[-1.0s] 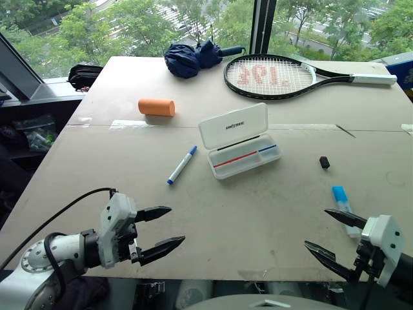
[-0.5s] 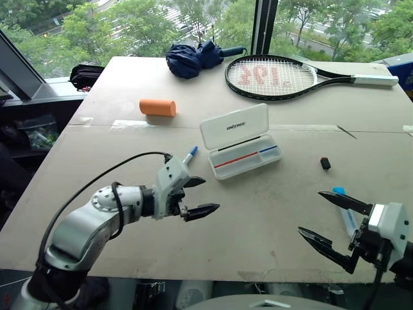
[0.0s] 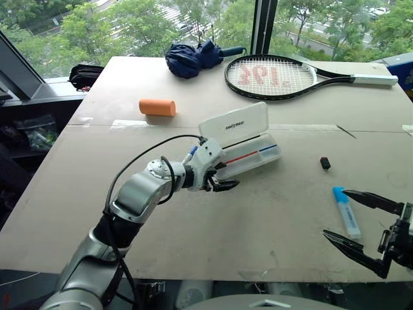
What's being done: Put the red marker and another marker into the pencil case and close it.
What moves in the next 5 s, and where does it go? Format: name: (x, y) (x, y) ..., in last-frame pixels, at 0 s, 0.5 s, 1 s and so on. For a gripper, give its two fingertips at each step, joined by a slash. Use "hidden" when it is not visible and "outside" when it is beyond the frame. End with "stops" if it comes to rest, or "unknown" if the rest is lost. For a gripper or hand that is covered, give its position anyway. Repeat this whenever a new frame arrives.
translucent white pencil case: (239, 141) (243, 146) (271, 160) (270, 161) (268, 161) stops
white marker with dark blue cap: (183, 165) (183, 165) hidden hidden hidden (183, 165) (192, 165) (243, 164) (263, 161) (263, 164) (263, 167)
left gripper: (227, 165)/(240, 182) (233, 173)/(236, 178) (246, 181)/(247, 187) (228, 170)/(233, 176) (205, 156)/(215, 163) (180, 149)/(195, 156) (194, 161)/(199, 164) (246, 159)/(250, 167) (263, 162)/(266, 170) (248, 183)/(249, 203) (239, 206)/(238, 237)
right gripper: (342, 191)/(323, 231) (343, 193)/(323, 232) (341, 207)/(320, 245) (338, 203)/(317, 240) (333, 197)/(313, 234) (327, 191)/(308, 229) (329, 193)/(310, 230) (339, 200)/(317, 235) (348, 206)/(325, 236) (347, 209)/(331, 224) (349, 212)/(339, 214)

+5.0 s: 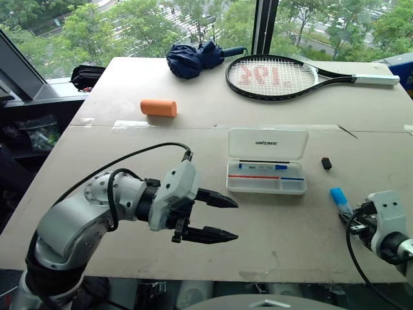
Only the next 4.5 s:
translucent white pencil case: (267, 161) (261, 160) (263, 161) (263, 161) (263, 161) (263, 161) (263, 161) (263, 161) (260, 160) (262, 169)
light blue highlighter: (347, 212) (285, 182) (253, 182) (249, 183) (249, 183) (249, 183) (249, 183) (249, 183) (247, 183) (249, 187)
small black and red block: (327, 163) (318, 161) hidden hidden (323, 162) (308, 169) (289, 177) (286, 185) (284, 184) (286, 187)
left gripper: (239, 206)/(238, 237) (200, 190)/(203, 214) (182, 197)/(185, 221) (183, 197)/(187, 221) (197, 193)/(201, 220) (201, 196)/(205, 223) (202, 200)/(206, 227) (200, 202)/(204, 229) (198, 198)/(203, 224) (194, 201)/(201, 226)
right gripper: (349, 212)/(339, 214) (288, 179)/(283, 191) (252, 174)/(253, 189) (271, 166)/(268, 182) (330, 146)/(314, 158) (310, 162)/(302, 168) (287, 172)/(284, 181) (287, 178)/(289, 202) (299, 114)/(297, 118) (280, 137)/(276, 143)

